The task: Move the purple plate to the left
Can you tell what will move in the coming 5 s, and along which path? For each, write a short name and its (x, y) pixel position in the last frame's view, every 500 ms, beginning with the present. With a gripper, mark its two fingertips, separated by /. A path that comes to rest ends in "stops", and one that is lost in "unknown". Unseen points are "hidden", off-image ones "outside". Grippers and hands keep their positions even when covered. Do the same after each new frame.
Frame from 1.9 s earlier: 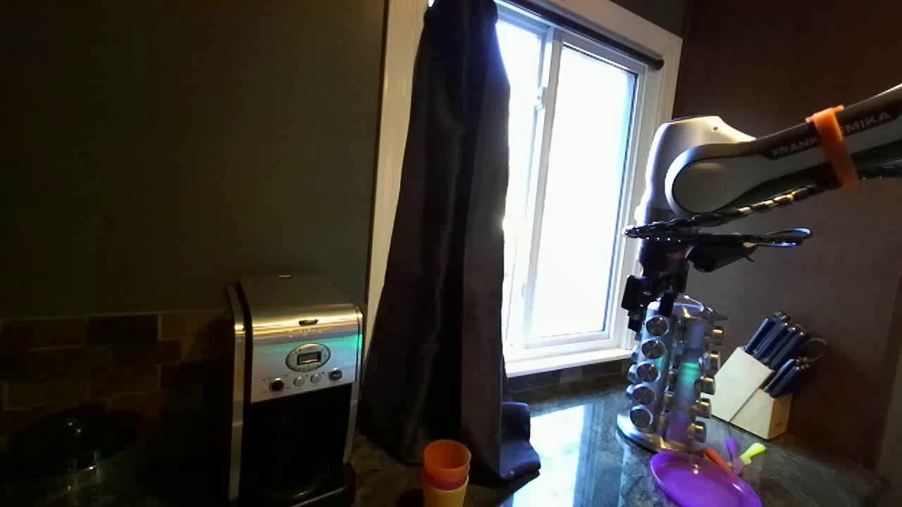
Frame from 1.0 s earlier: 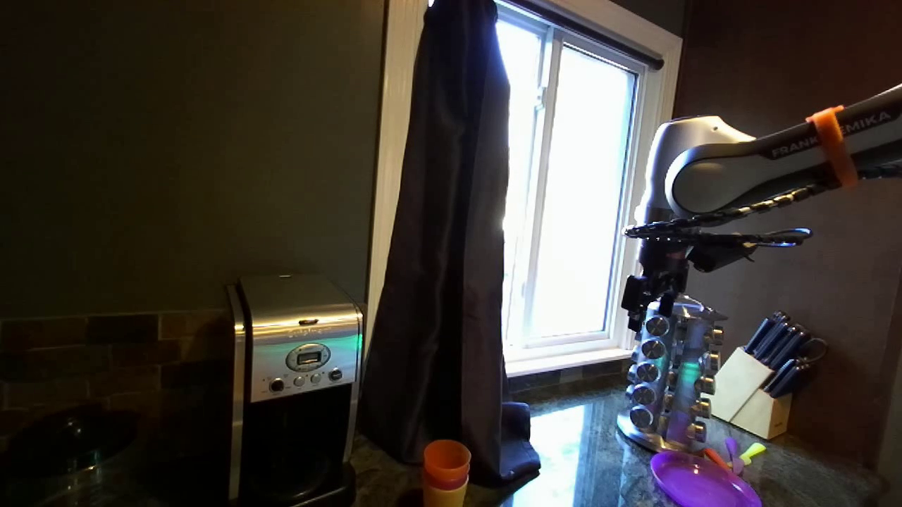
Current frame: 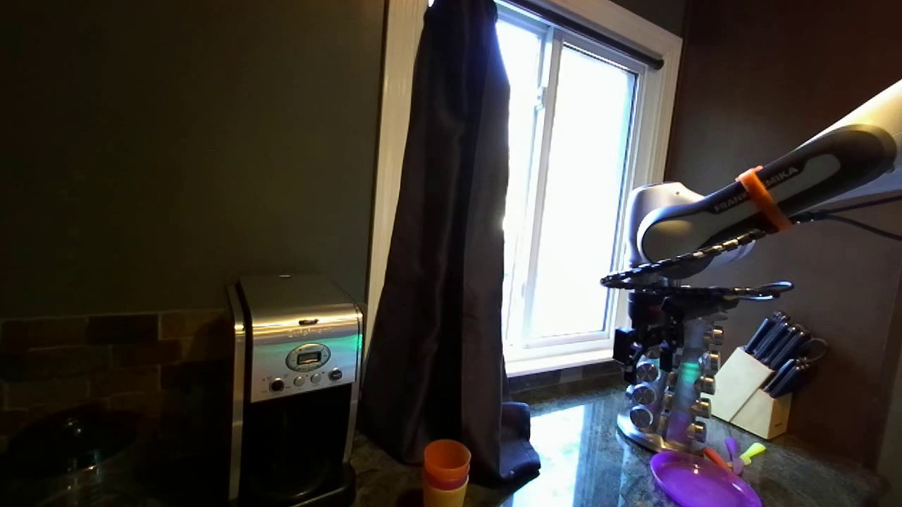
gripper: (665, 369)/(633, 381) (670, 403)/(635, 414) (677, 432)/(638, 439) (677, 447)/(636, 451) (677, 454)/(635, 459) (674, 452)/(633, 456) (671, 454)/(631, 458) (664, 466)/(637, 468) (651, 471)/(645, 472) (650, 473)/(646, 473) (646, 479)/(644, 480)

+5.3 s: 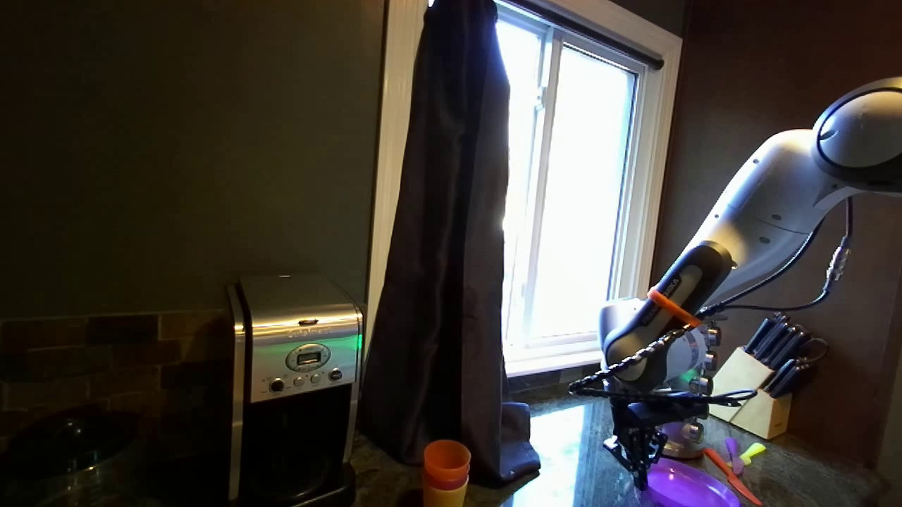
purple plate: (686, 487) (674, 479) (644, 459) (607, 445) (578, 438) (574, 439) (552, 482) (541, 502) (538, 506) hidden hidden
gripper: (643, 485)/(642, 486) (640, 481)/(639, 483) (624, 474)/(624, 476) (599, 469)/(599, 472) (580, 468)/(580, 471) (579, 469)/(579, 471) outside outside outside outside outside

